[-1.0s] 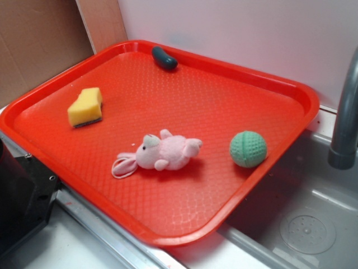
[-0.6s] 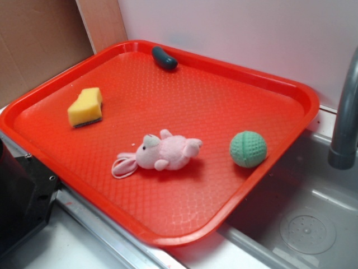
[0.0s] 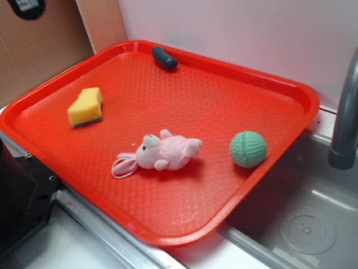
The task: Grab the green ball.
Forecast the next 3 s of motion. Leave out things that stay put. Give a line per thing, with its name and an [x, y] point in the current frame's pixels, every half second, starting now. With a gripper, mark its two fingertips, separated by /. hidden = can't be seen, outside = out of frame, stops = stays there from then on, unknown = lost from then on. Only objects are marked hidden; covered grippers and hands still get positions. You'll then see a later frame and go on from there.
green ball: [248, 149] [248, 149] [248, 149] [250, 148] [252, 146] [237, 126] [211, 94]
robot's right gripper: outside/[44, 13] [120, 27]/[106, 55] [192, 72]/[168, 102] [239, 123]/[211, 153] [258, 148]/[237, 176] [253, 153]/[242, 170] [204, 96]/[205, 108]

